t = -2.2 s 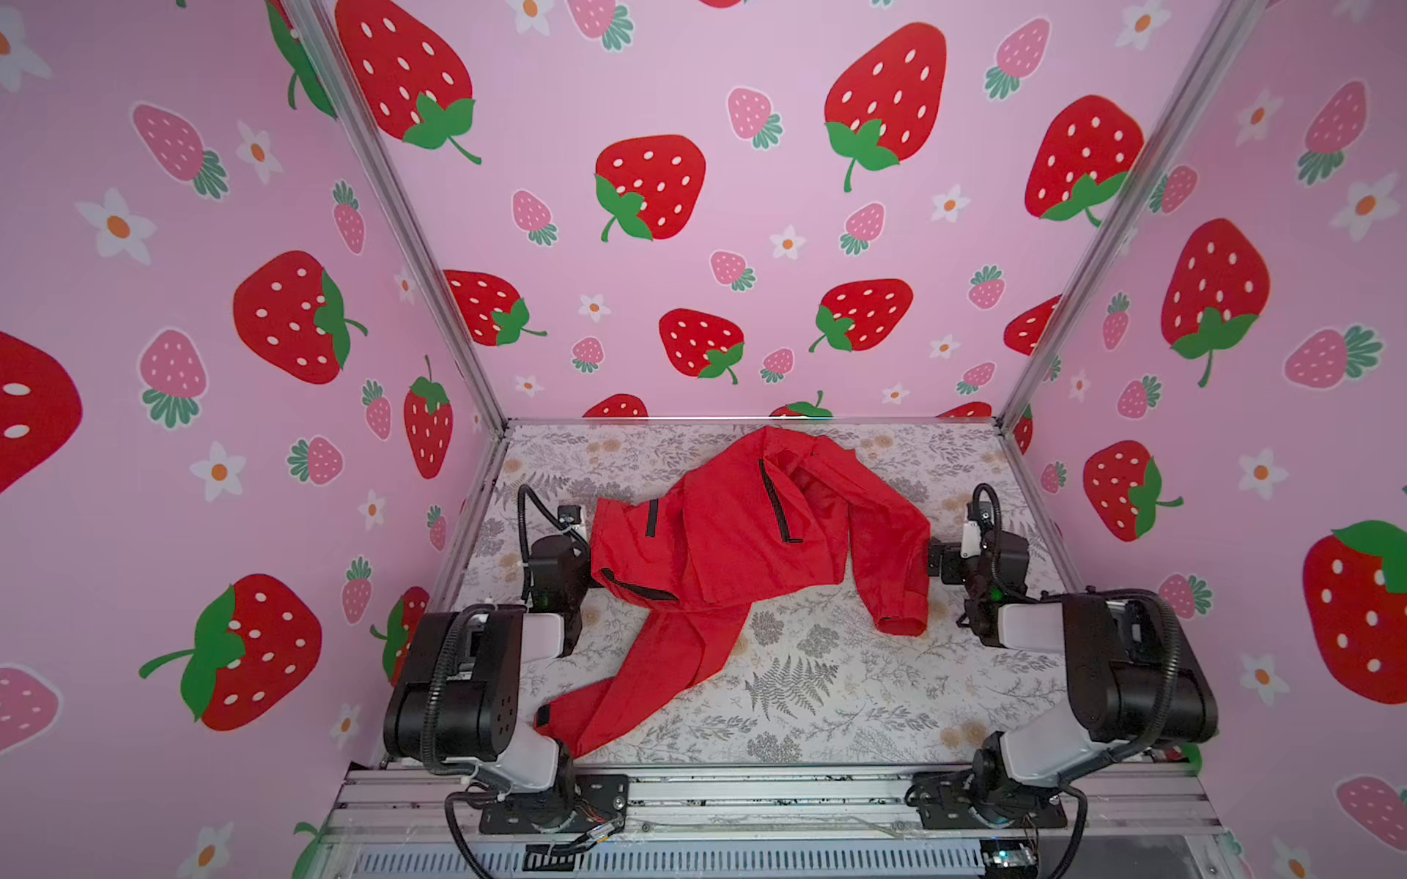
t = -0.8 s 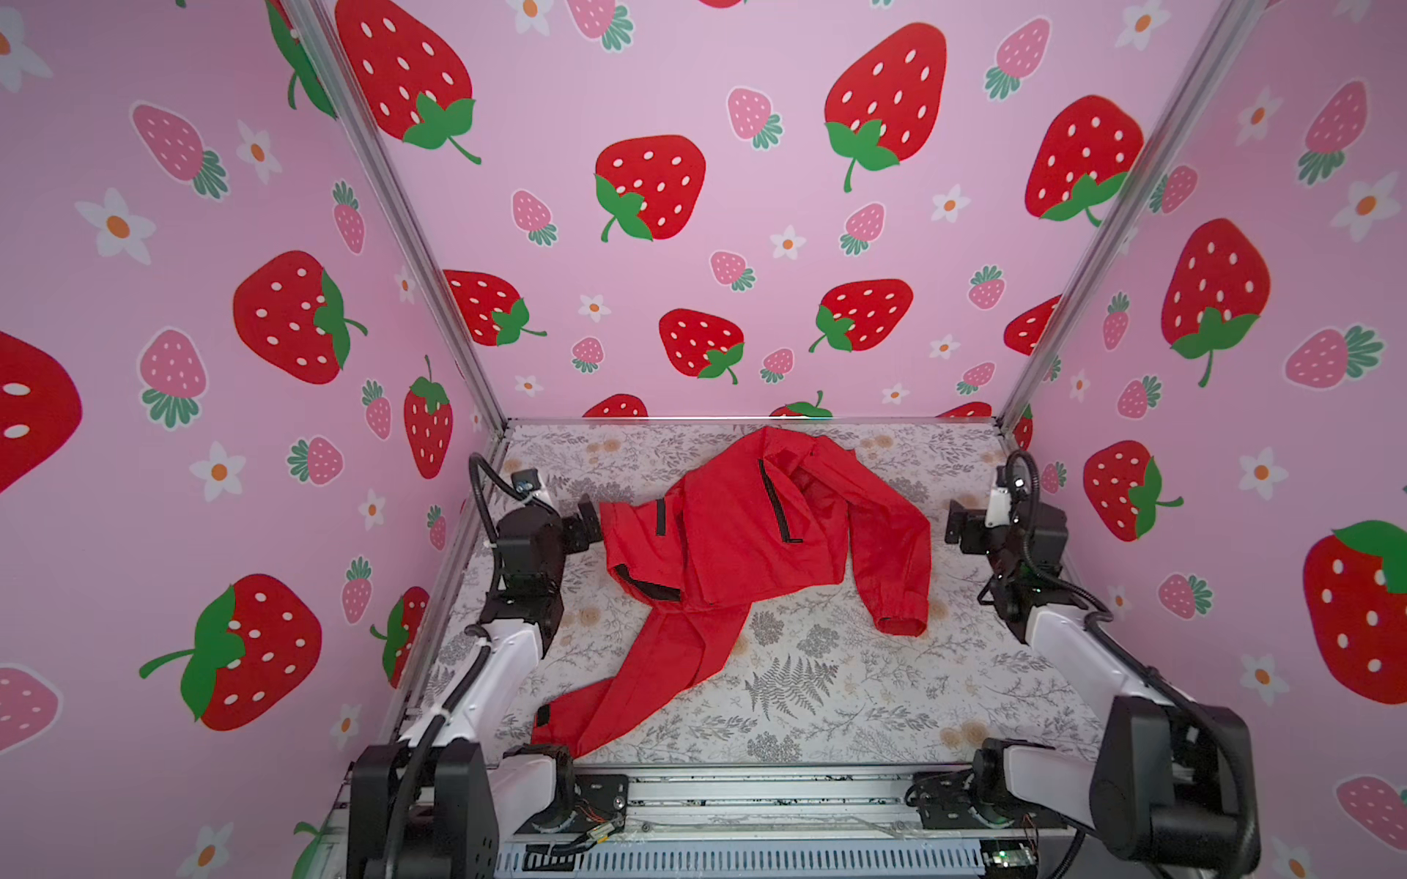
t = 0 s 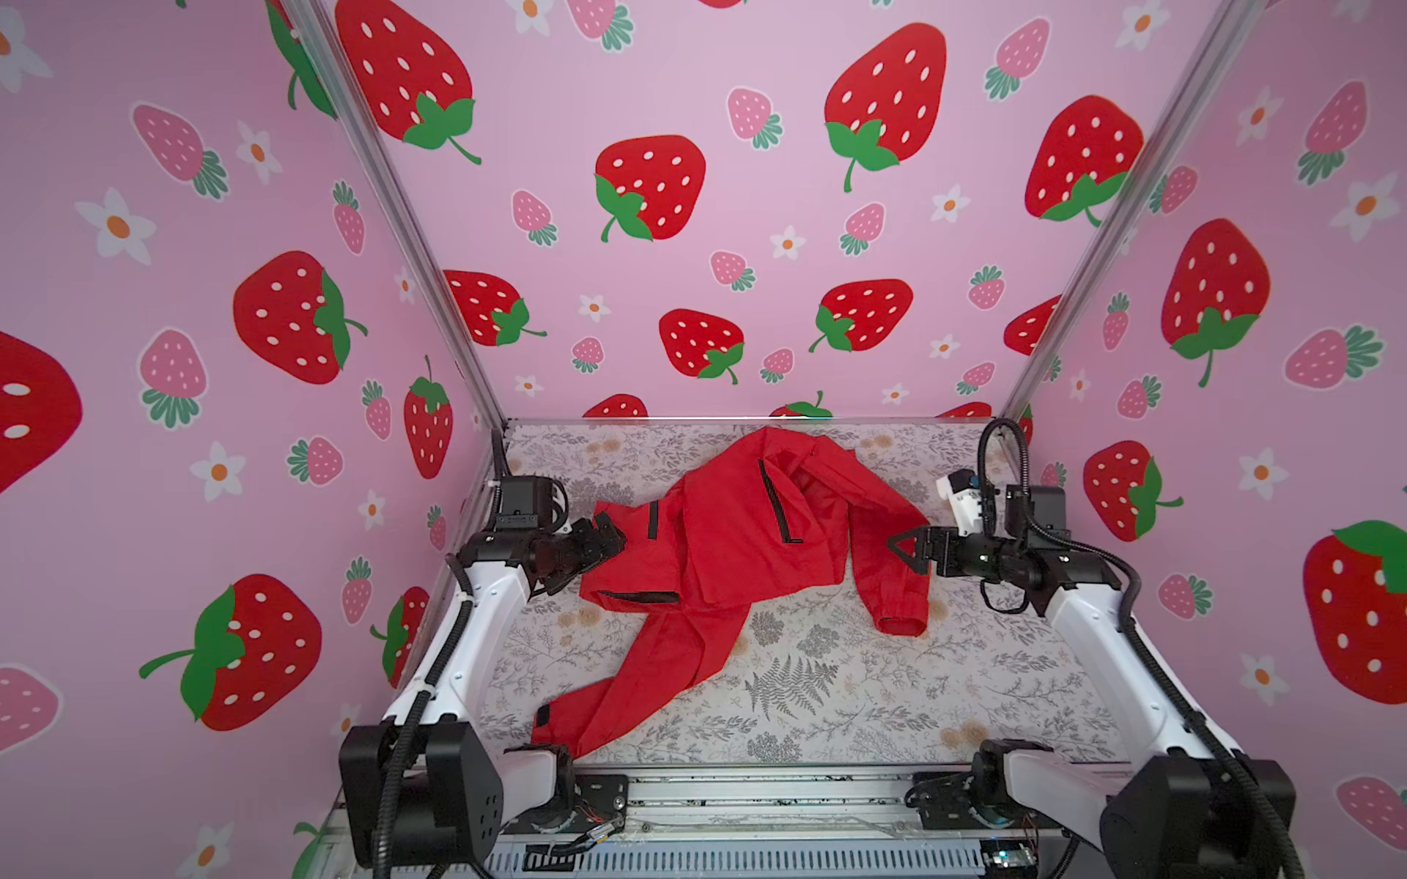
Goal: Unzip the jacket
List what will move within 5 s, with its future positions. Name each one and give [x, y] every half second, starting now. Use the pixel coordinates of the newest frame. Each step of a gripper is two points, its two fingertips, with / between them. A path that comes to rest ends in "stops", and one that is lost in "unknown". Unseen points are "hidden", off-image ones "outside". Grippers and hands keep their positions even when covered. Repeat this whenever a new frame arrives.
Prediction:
red jacket: [734, 554] [736, 554] [729, 525] [747, 514] [787, 530] [816, 541] [816, 541] [816, 541] [811, 538] [798, 530] [790, 525]
robot's left gripper: [579, 565]/[622, 538] [610, 560]/[625, 549] [630, 498]/[631, 498] [621, 336]/[621, 336] [697, 559]/[739, 554] [651, 491]/[690, 471] [664, 469]/[699, 475] [663, 484]/[683, 494] [677, 497]/[679, 498] [674, 417]/[674, 417] [666, 427]/[666, 427]
robot's right gripper: [889, 541]/[921, 545] [831, 539]/[858, 541] [786, 489]/[786, 489] [853, 318]/[853, 318] [949, 494]/[986, 505] [911, 514]/[946, 527] [904, 561]/[939, 579] [907, 567]/[942, 588] [920, 574]/[952, 602] [925, 599]/[941, 619] [903, 605]/[914, 628]

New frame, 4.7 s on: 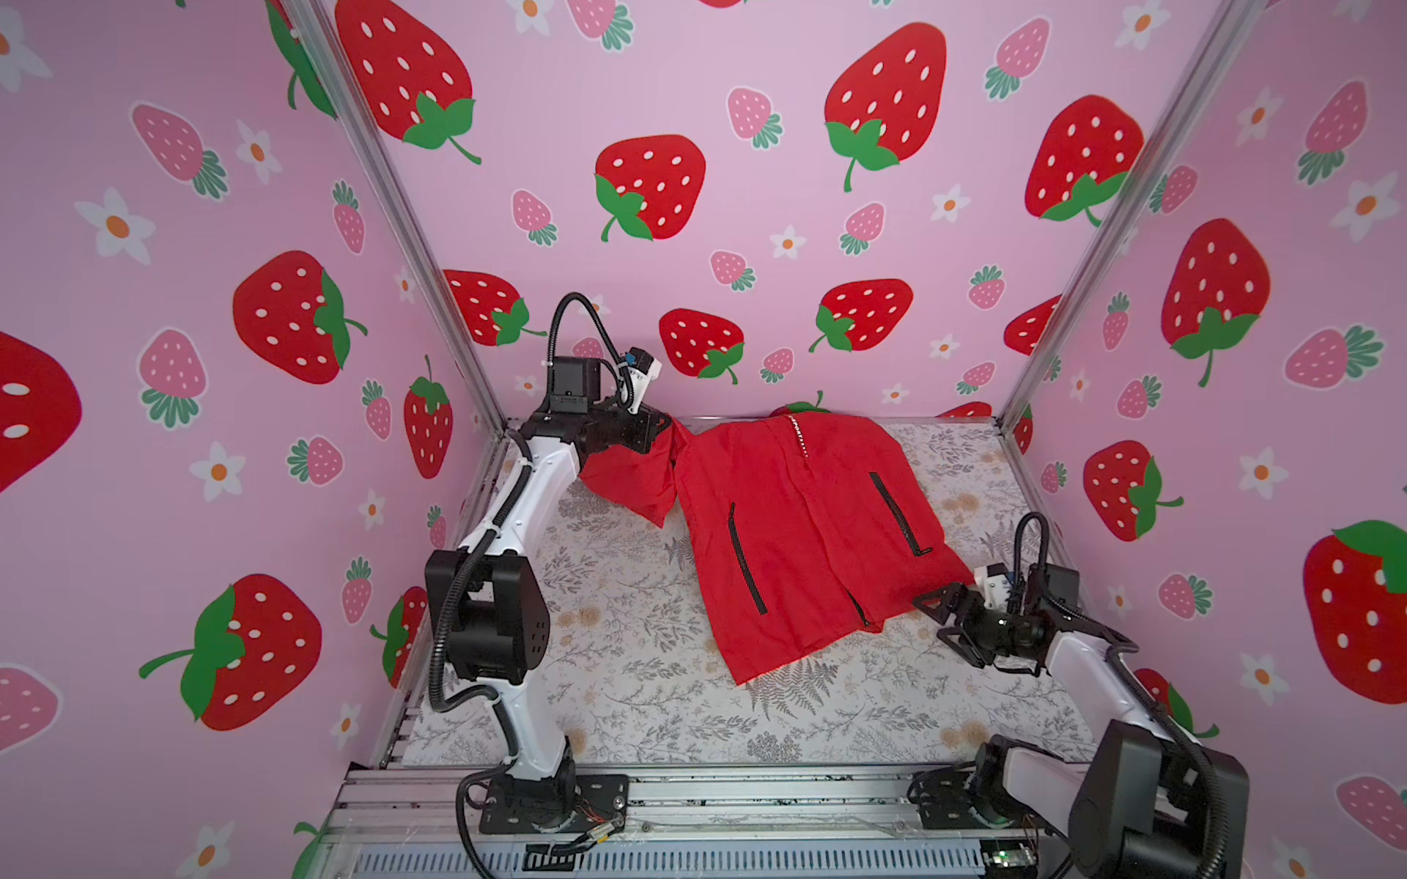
red jacket: [791, 525] [789, 525] [789, 525] [778, 503] [786, 462] [791, 463] [788, 528] [787, 567] [787, 567] [785, 565] [745, 547]
robot's left gripper: [668, 418]/[668, 418] [666, 426]/[666, 426] [666, 428]/[666, 428] [648, 414]/[648, 414] [591, 248]/[591, 248] [611, 483]/[611, 483] [596, 531]/[633, 528] [616, 463]/[647, 445] [645, 498]/[670, 475] [675, 476]/[675, 476] [632, 353]/[632, 353]
robot's right gripper: [916, 601]/[937, 633] [895, 606]/[903, 629] [891, 601]/[892, 615] [919, 525]/[919, 525] [957, 336]/[957, 336] [967, 511]/[967, 512] [976, 585]/[976, 585] [964, 600]/[964, 600] [960, 599]/[960, 599] [953, 602]/[953, 602] [865, 609]/[865, 609]

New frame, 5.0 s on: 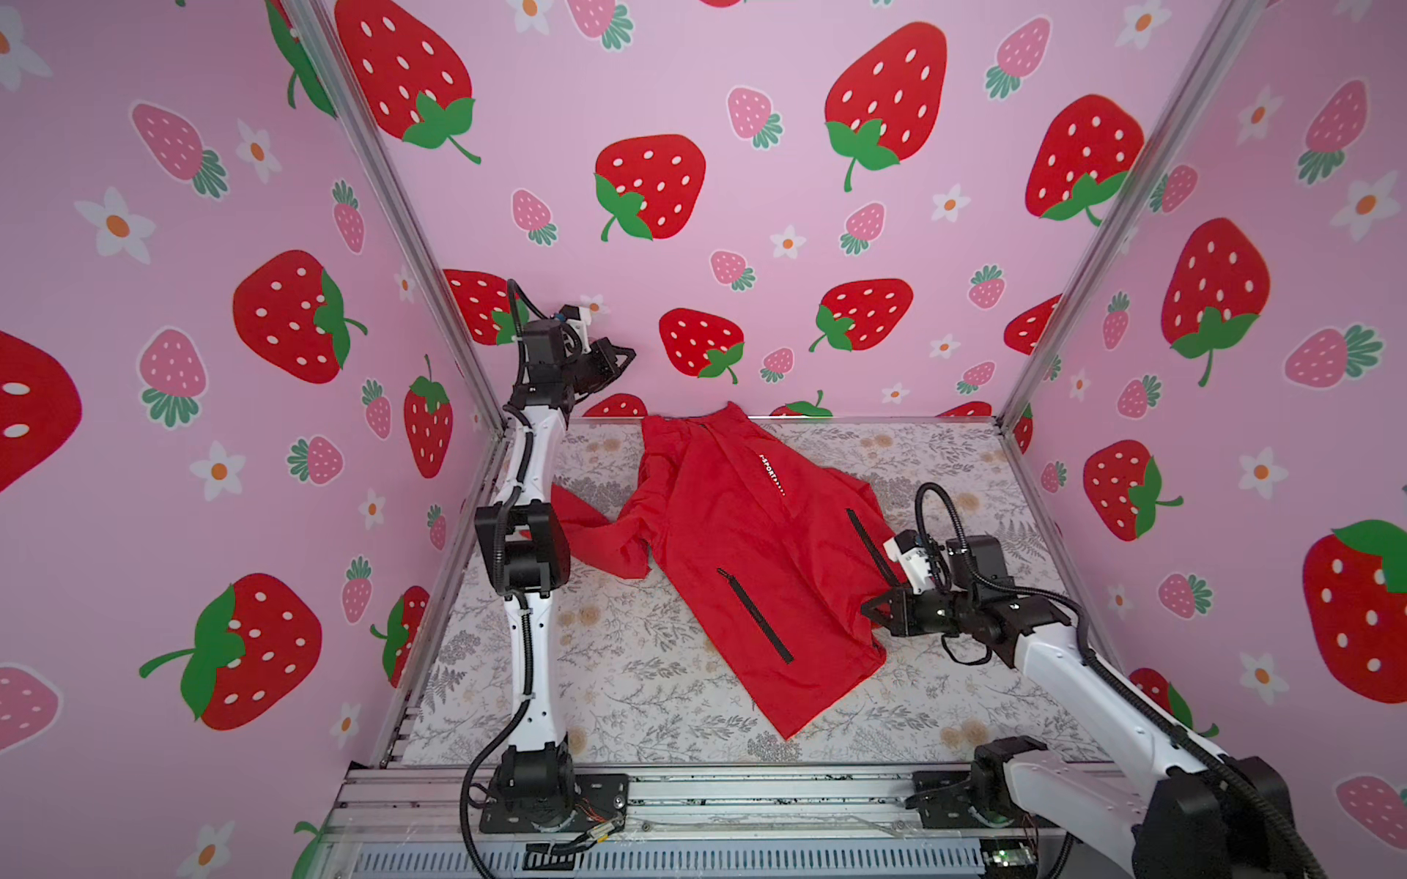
red jacket: [745, 547] [741, 547] [741, 547] [736, 546] [731, 545] [728, 545] [728, 545] [723, 545] [712, 546] [701, 547] [701, 547]
robot's left gripper: [632, 353]/[632, 353] [622, 463]/[653, 444] [645, 487]/[652, 484] [640, 371]/[640, 371] [559, 425]/[591, 408] [601, 588]/[628, 565] [639, 620]/[659, 605] [650, 628]/[662, 620] [619, 601]/[619, 601] [607, 603]/[607, 603] [604, 604]/[604, 604]
robot's right gripper: [865, 609]/[865, 609] [873, 586]/[874, 586] [873, 587]/[873, 587] [842, 598]/[842, 598] [898, 507]/[934, 518] [889, 500]/[913, 508] [890, 508]/[910, 518] [892, 510]/[910, 520] [880, 513]/[892, 521] [834, 517]/[844, 523] [848, 512]/[849, 512]

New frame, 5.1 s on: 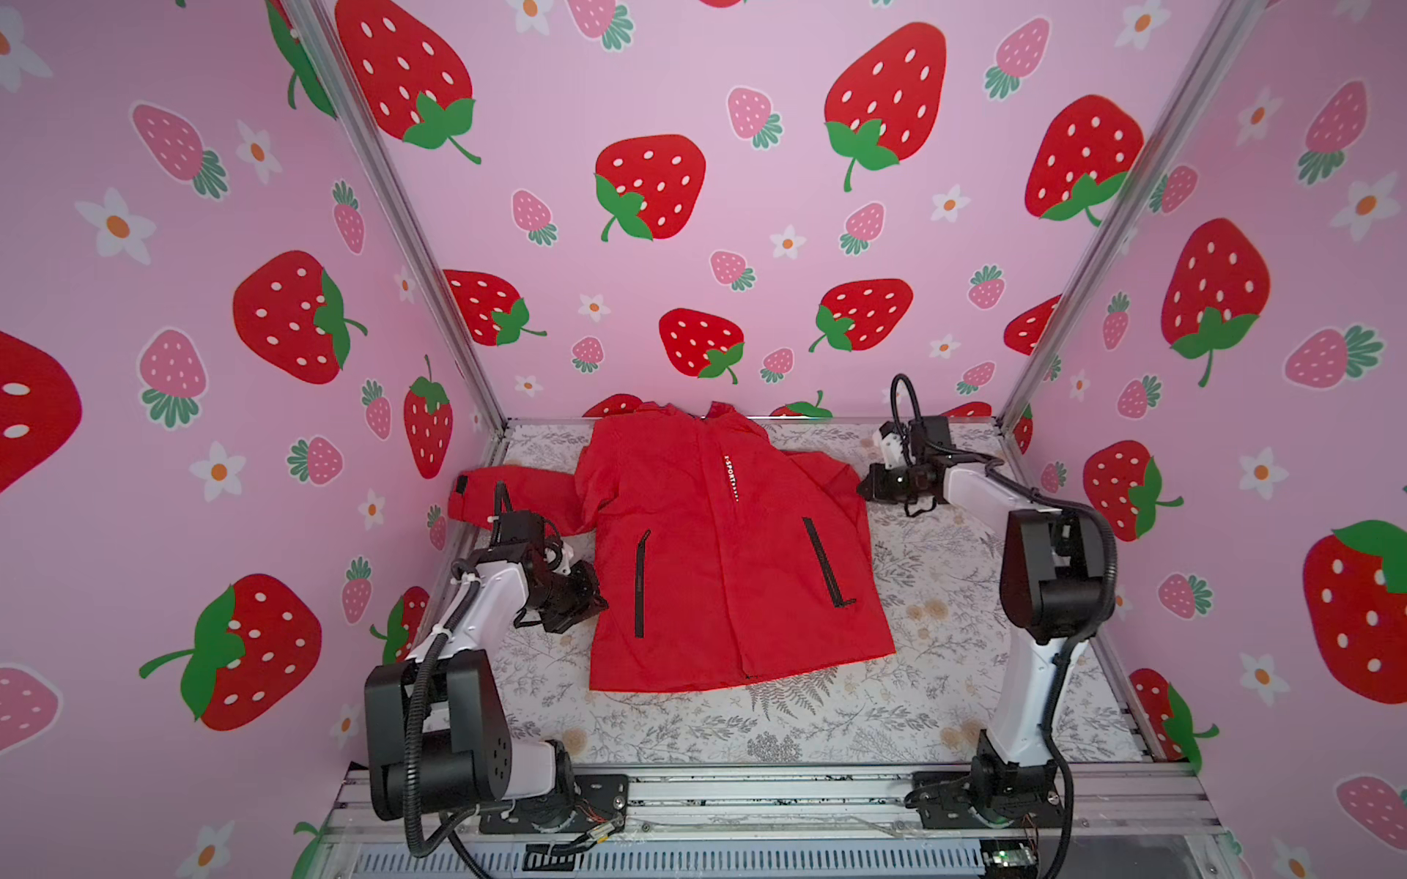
red jacket: [701, 547] [708, 538] [724, 541] [725, 542] [750, 546] [776, 552] [777, 564] [776, 571] stops
robot's left gripper: [604, 605]/[604, 605] [602, 600]/[602, 600] [604, 607]/[604, 607] [607, 608]/[607, 608] [634, 622]/[634, 622] [704, 650]/[704, 650] [695, 662]/[695, 662] [650, 549]/[682, 535] [656, 430]/[684, 433] [679, 454]/[681, 454] [656, 474]/[656, 474]
robot's right gripper: [859, 489]/[859, 489] [872, 399]/[919, 379] [871, 536]/[900, 539] [857, 580]/[869, 584] [888, 573]/[888, 573] [946, 538]/[946, 538] [961, 572]/[961, 572] [908, 493]/[941, 499] [844, 466]/[870, 466] [843, 472]/[868, 473] [798, 487]/[819, 483]

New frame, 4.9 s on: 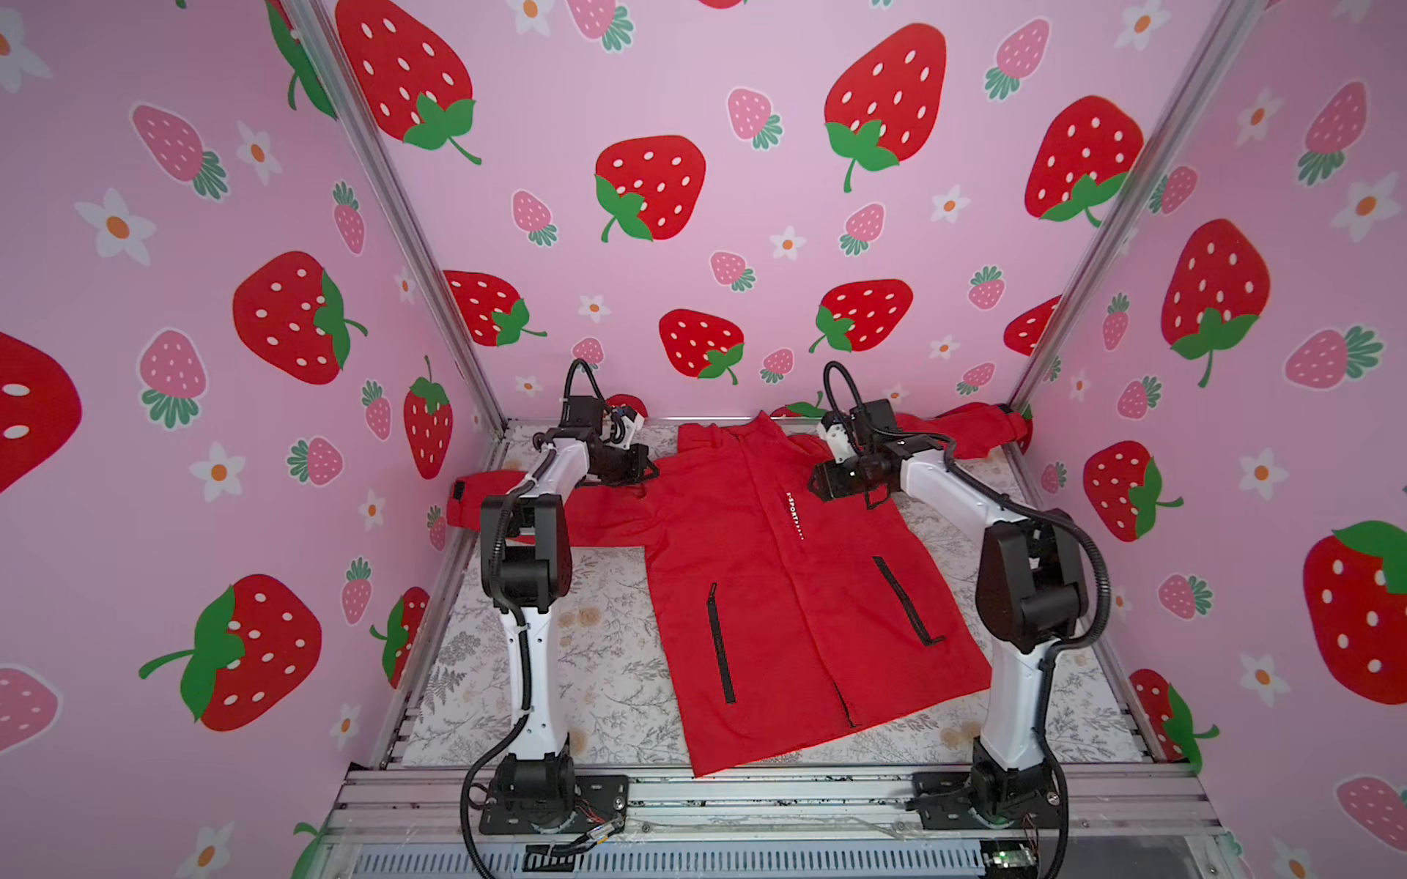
red jacket: [769, 578] [768, 581] [767, 582] [767, 582] [775, 578] [790, 567] [806, 557] [804, 559] stops
robot's left gripper: [658, 472]/[658, 472] [658, 494]/[658, 494] [660, 498]/[660, 498] [655, 499]/[655, 499] [653, 498]/[653, 498] [654, 498]/[654, 498] [677, 521]/[677, 521] [675, 557]/[698, 551] [641, 462]/[666, 459] [653, 484]/[672, 485] [660, 488]/[675, 490]
robot's right gripper: [809, 486]/[831, 482] [754, 477]/[773, 471] [754, 483]/[777, 477] [925, 518]/[956, 529] [919, 548]/[946, 553] [921, 558]/[921, 558] [928, 455]/[928, 455] [879, 428]/[922, 419] [816, 481]/[841, 464] [796, 512]/[819, 497] [789, 517]/[811, 503]

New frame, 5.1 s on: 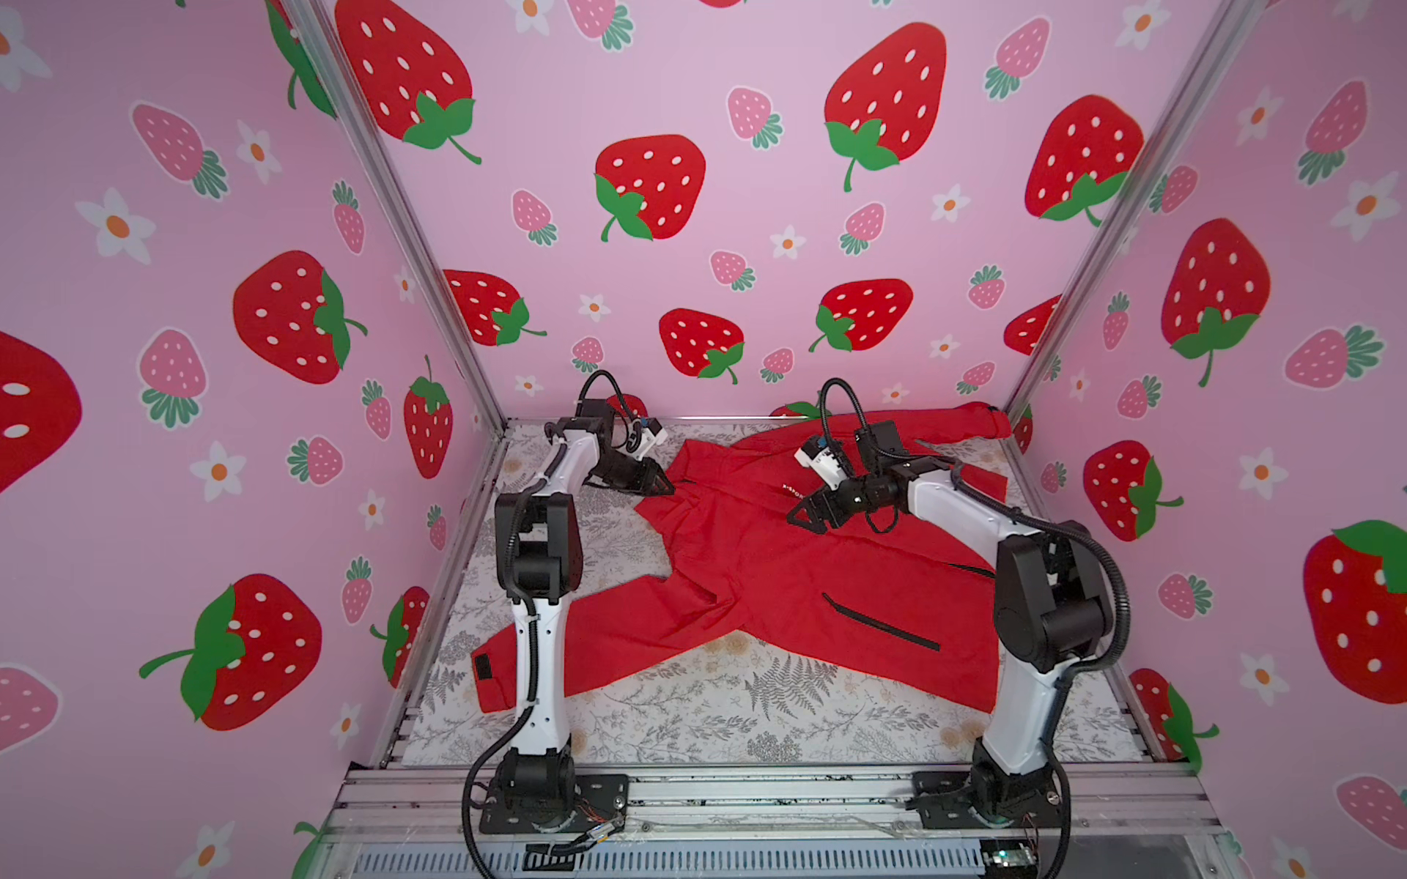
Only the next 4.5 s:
red jacket: [796, 563] [801, 570] [805, 579] stops
robot's left gripper: [666, 490]/[673, 490] [675, 522]/[675, 522] [676, 554]/[676, 554] [678, 566]/[678, 566] [680, 568]/[680, 568] [678, 569]/[678, 569] [674, 570]/[674, 570] [647, 551]/[668, 546] [659, 522]/[677, 519] [658, 510]/[669, 515]
robot's right gripper: [787, 518]/[809, 503] [759, 539]/[778, 522] [741, 526]/[756, 510] [732, 525]/[744, 502] [724, 541]/[732, 516] [721, 539]/[725, 527] [721, 525]/[721, 525] [726, 522]/[726, 522] [731, 507]/[731, 507] [731, 507]/[731, 507]

